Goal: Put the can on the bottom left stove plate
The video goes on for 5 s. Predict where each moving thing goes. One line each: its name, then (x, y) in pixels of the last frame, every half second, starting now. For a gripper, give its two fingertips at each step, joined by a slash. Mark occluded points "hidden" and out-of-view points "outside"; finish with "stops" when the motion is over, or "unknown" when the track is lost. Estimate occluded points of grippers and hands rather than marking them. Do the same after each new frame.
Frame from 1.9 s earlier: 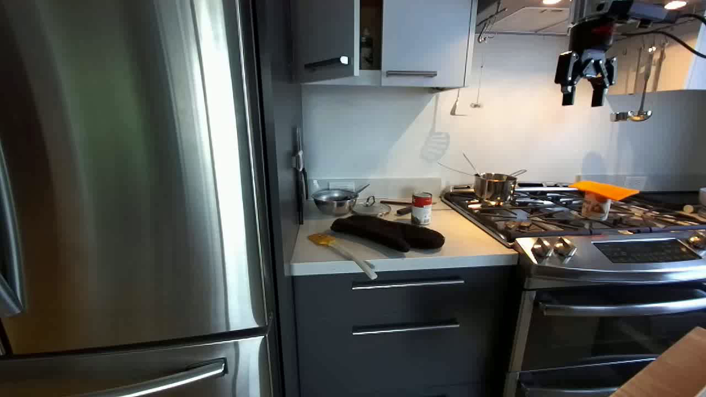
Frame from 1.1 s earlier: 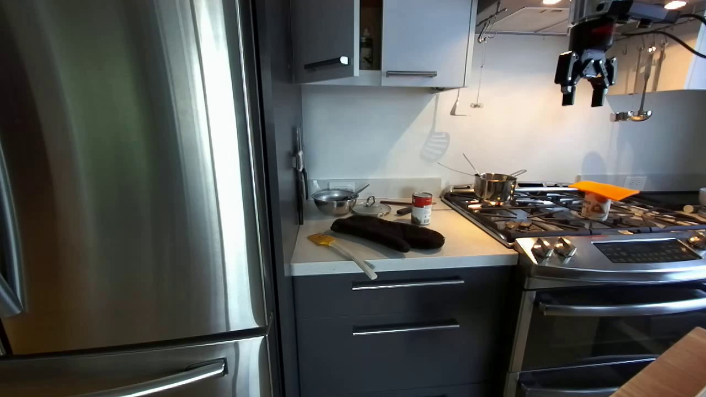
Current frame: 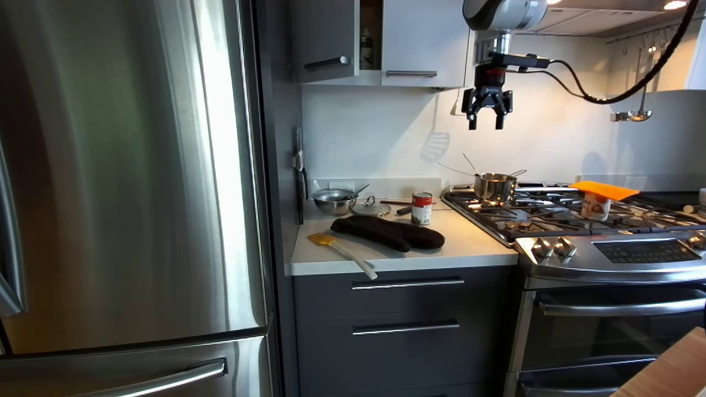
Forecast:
gripper: (499, 130)/(475, 130) (470, 151)/(445, 153) (461, 158)/(436, 160) (462, 157)/(437, 159) (457, 164)/(433, 166) (446, 178)/(423, 181) (438, 186)/(416, 188) (434, 191)/(413, 193) (433, 194)/(411, 197) stops

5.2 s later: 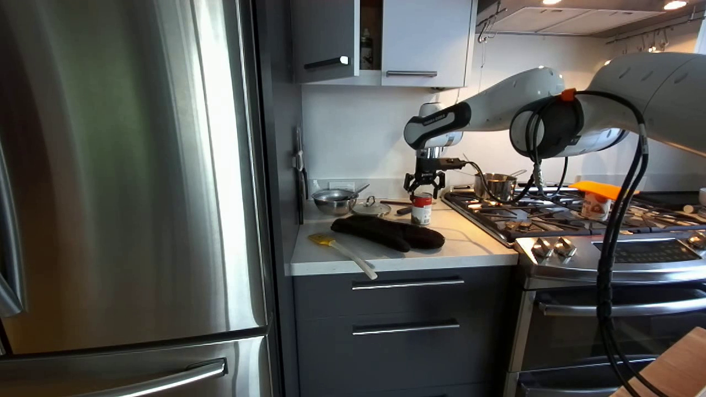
red and white soup can: (421, 208) (421, 208) (425, 208) (432, 198) (443, 186) (454, 180) (468, 182) (486, 185) (505, 188) (525, 190) (536, 190)
gripper: (434, 199)/(413, 201) (432, 200)/(414, 202) (435, 200)/(417, 201) (443, 190)/(424, 191) (456, 178)/(435, 178) (467, 171)/(447, 169) (476, 175)/(457, 170) (499, 179)/(480, 174) (549, 180)/(526, 176) (555, 180)/(531, 176) (549, 183)/(526, 178)

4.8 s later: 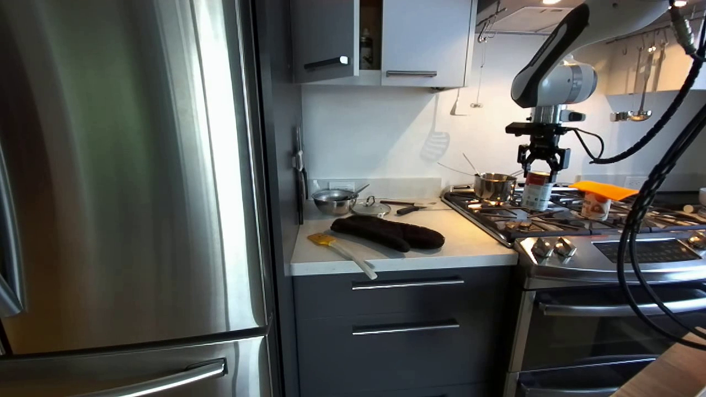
red and white soup can: (537, 192) (535, 189) (534, 191) (530, 196) (528, 199) stops
gripper: (552, 183)/(528, 178) (548, 182)/(526, 177) (547, 183)/(526, 179) (542, 189)/(522, 185) (540, 193)/(519, 189) (539, 194)/(519, 190) (537, 195)/(517, 191) (536, 195)/(516, 191) (537, 195)/(517, 191) (539, 193)/(516, 189) (537, 189)/(513, 185)

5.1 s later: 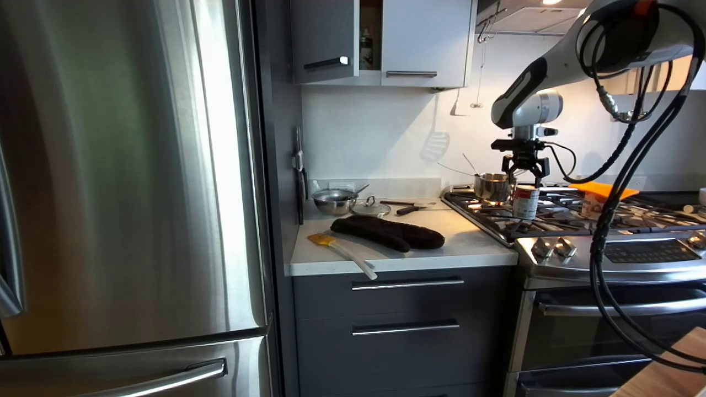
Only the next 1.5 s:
gripper: (537, 188)/(513, 184) (533, 178)/(505, 177) (525, 171)/(495, 176) (533, 173)/(506, 183)

